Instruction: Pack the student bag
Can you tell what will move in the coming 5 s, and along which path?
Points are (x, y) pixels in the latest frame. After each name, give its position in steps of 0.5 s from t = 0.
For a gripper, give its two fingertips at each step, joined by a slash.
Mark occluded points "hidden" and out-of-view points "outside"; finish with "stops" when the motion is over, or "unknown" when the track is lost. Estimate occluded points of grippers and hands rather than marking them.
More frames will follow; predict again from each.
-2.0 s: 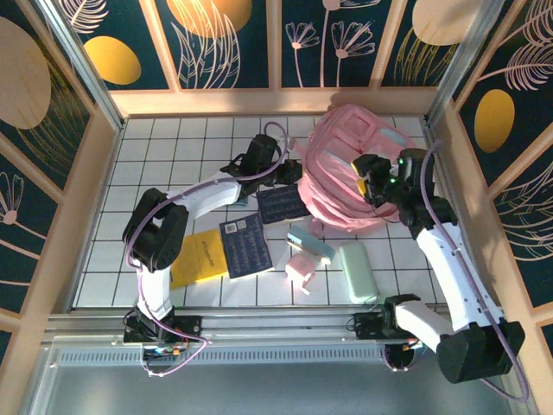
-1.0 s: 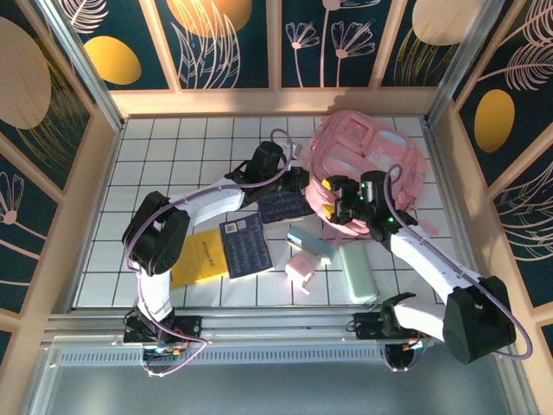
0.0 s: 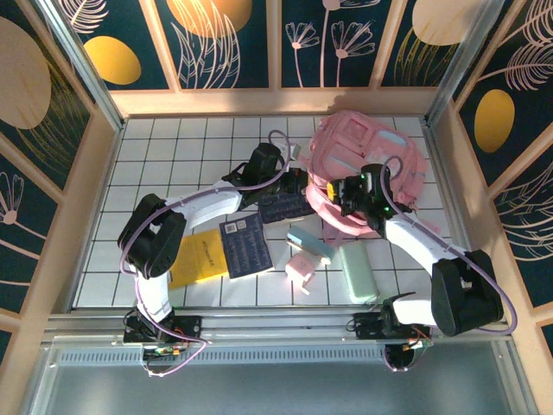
pink backpack: (366, 173) (369, 172) (373, 172) (375, 174) (371, 176) (363, 176) (358, 176) (357, 174) (356, 172) stops
robot's left gripper: (309, 178)/(309, 179) (310, 173)/(310, 173) (319, 155)/(319, 155) (319, 151)/(320, 151) (317, 133)/(321, 133) (291, 127)/(307, 128) (297, 152)/(310, 136) (323, 150)/(326, 127) (330, 125)/(330, 124) (326, 122)/(326, 120) (326, 122)/(327, 120)
robot's right gripper: (329, 186)/(329, 188) (337, 173)/(337, 173) (361, 154)/(361, 155) (369, 145)/(369, 146) (375, 138)/(375, 138) (358, 127)/(358, 127) (341, 128)/(341, 128) (332, 137)/(332, 137) (321, 131)/(329, 142) (324, 147)/(347, 144) (339, 155)/(358, 148)

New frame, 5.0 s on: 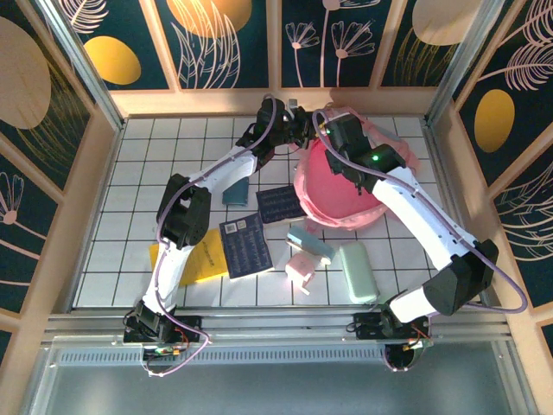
pink backpack: (355, 169) (355, 168) (362, 164) (369, 161) (373, 162) (374, 165) stops
light blue stapler: (310, 245) (310, 245) (310, 245) (310, 245) (310, 245) (310, 245) (313, 245) (317, 243) (305, 237) (300, 235) (298, 236)
robot's left gripper: (326, 122)/(327, 120) (326, 121)/(326, 120) (314, 110)/(328, 91) (277, 121)/(299, 109) (261, 208)/(288, 196) (281, 238)/(302, 223) (295, 233)/(304, 224) (300, 229)/(307, 222) (293, 225)/(301, 219) (274, 224)/(282, 219) (274, 233)/(291, 221)
robot's right gripper: (339, 155)/(358, 148) (348, 154)/(351, 154) (373, 127)/(373, 127) (395, 121)/(395, 121) (398, 122)/(398, 122) (401, 130)/(401, 130) stops

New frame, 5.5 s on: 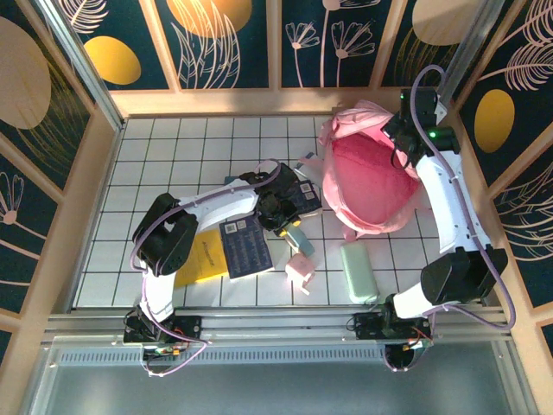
pink backpack: (374, 168) (374, 168) (374, 168) (374, 167) (371, 166) (362, 169) (353, 175) (361, 171) (366, 170) (374, 174) (379, 177)
light blue stapler: (296, 236) (301, 234) (312, 219) (326, 196) (364, 158) (372, 156) hidden hidden hidden hidden hidden
robot's left gripper: (287, 232)/(295, 226) (291, 234)/(299, 228) (303, 217)/(311, 210) (312, 189)/(320, 183) (361, 148)/(367, 142) (363, 153)/(369, 146) (358, 153)/(376, 140) (315, 134)/(339, 124) (264, 198)/(294, 192) (268, 257)/(297, 238) (285, 277)/(312, 257)
robot's right gripper: (402, 130)/(402, 131) (402, 132)/(402, 132) (402, 131)/(402, 131) (400, 131)/(400, 131) (401, 120)/(401, 120) (383, 126)/(383, 126) (383, 119)/(383, 120) (397, 112)/(397, 112) (407, 115)/(408, 115) (420, 126)/(420, 126) (423, 132)/(423, 132)

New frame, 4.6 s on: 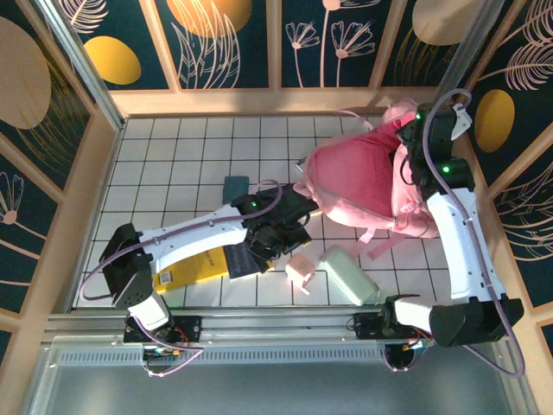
pink backpack: (376, 176) (379, 177) (379, 177) (379, 177) (376, 177) (373, 177) (371, 177) (369, 176) (368, 175) (364, 174) (350, 174)
pink pencil sharpener: (300, 270) (300, 270) (300, 268) (303, 258) (316, 218) (329, 177) (350, 162) (366, 163) hidden hidden hidden
mint green pencil case: (350, 276) (350, 276) (350, 276) (350, 276) (350, 276) (350, 276) (350, 276) (350, 276) (350, 276) (348, 278) (338, 288)
robot's left gripper: (273, 264)/(301, 245) (286, 278)/(313, 258) (297, 278)/(313, 266) (289, 263)/(302, 252) (265, 196)/(280, 188) (308, 165)/(321, 160) (349, 159)/(358, 154) (375, 185)/(383, 180) (381, 202)/(399, 192) (370, 192)/(391, 186) (329, 169)/(355, 168)
robot's right gripper: (421, 128)/(421, 129) (424, 133)/(424, 133) (423, 136)/(423, 136) (417, 135)/(418, 136) (404, 137)/(404, 137) (392, 132)/(392, 132) (388, 131)/(388, 131) (382, 127)/(382, 127) stops

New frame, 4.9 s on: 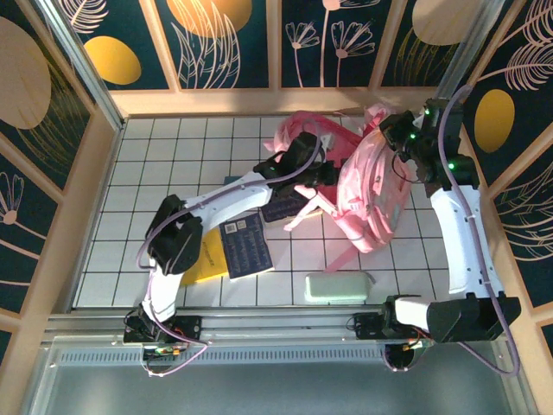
pink backpack: (349, 174) (354, 174) (359, 175) (362, 174) (365, 174) (366, 174) (366, 174) (366, 174) (366, 174) (366, 174) (362, 178)
mint green pencil case: (338, 287) (337, 289) (336, 292) (336, 292) (336, 292) (334, 289) (323, 276) (316, 267) (315, 267) (318, 249) (285, 165)
robot's left gripper: (335, 174)/(359, 171) (310, 155)/(339, 155) (278, 133)/(311, 138) (304, 193)/(328, 215) (325, 258)/(341, 286) (330, 272)/(343, 301) (321, 264)/(334, 293) (309, 256)/(326, 281) (306, 259)/(322, 282) (311, 246)/(324, 260) (273, 162)/(292, 167)
robot's right gripper: (385, 123)/(385, 123) (378, 118)/(378, 118) (376, 112)/(376, 113) (379, 108)/(379, 108) (385, 109)/(385, 109) (389, 111)/(389, 111) (389, 111)/(389, 111) (388, 111)/(388, 111) (387, 111)/(387, 111) (387, 111)/(387, 111) (371, 116)/(371, 116)

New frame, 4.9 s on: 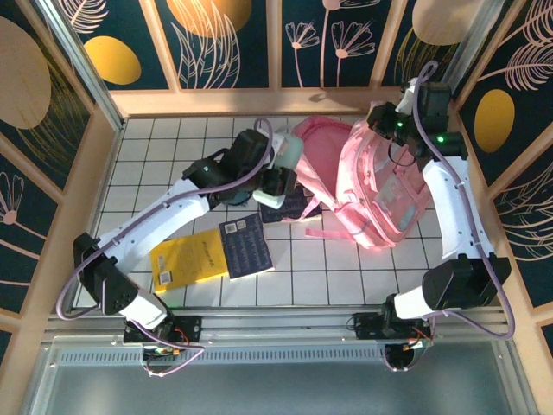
pink backpack: (363, 177) (360, 179) (355, 180) (352, 180) (348, 176) (353, 184) (356, 188) (357, 190) (358, 192) (358, 197) (357, 203)
mint green pencil case: (278, 170) (311, 146) (341, 155) hidden hidden hidden hidden hidden hidden hidden hidden
robot's left gripper: (273, 172)/(292, 178) (308, 150)/(324, 150) (341, 163)/(356, 161) (359, 192)/(381, 188) (351, 159)/(366, 155) (368, 157)/(378, 152) (368, 160)/(379, 155) (367, 160)/(378, 156) (352, 156)/(372, 154) (316, 140)/(342, 140) (244, 132)/(275, 123)
robot's right gripper: (371, 115)/(371, 115) (374, 118)/(375, 118) (369, 118)/(369, 119) (367, 116)/(367, 116) (366, 115)/(366, 115) (370, 97)/(379, 105) (359, 113)/(381, 119) (361, 124)/(364, 124) (375, 128)/(375, 129) (374, 134)/(375, 134) (361, 138)/(361, 138)

